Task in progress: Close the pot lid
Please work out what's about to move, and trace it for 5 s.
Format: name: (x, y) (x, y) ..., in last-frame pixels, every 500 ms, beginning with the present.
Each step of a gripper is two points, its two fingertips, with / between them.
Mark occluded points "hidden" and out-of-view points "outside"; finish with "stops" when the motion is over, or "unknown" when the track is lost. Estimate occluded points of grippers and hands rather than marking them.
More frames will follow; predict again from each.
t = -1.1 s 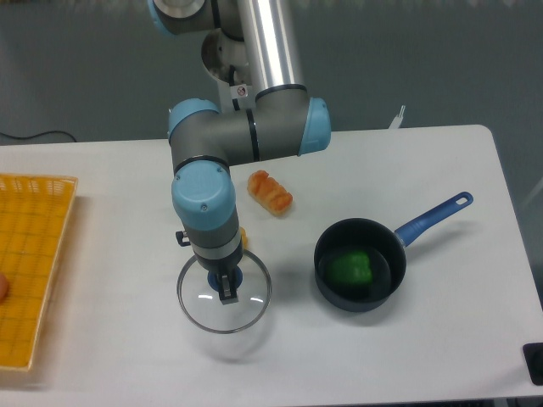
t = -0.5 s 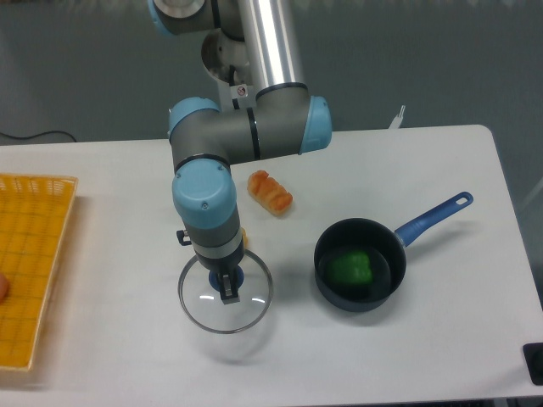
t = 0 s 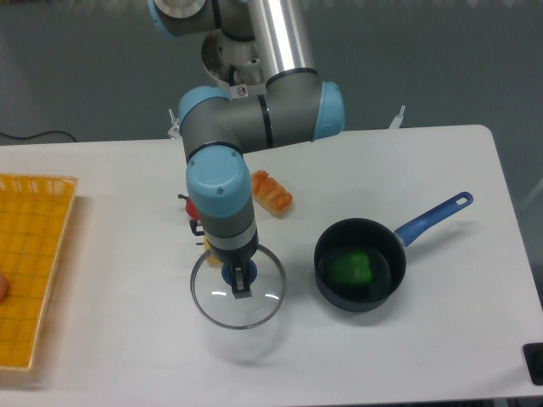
glass lid with blue knob: (238, 286) (257, 282) (276, 273) (309, 262) (329, 260) (349, 259) (356, 257) (359, 257) stops
gripper: (245, 286)/(242, 263) (262, 285)/(259, 262) (278, 275)/(276, 252) (313, 263)/(312, 240) (337, 262)/(336, 240) (355, 261)/(353, 239) (359, 260)/(359, 237) (365, 257)/(364, 235) (367, 263)/(367, 241) stops

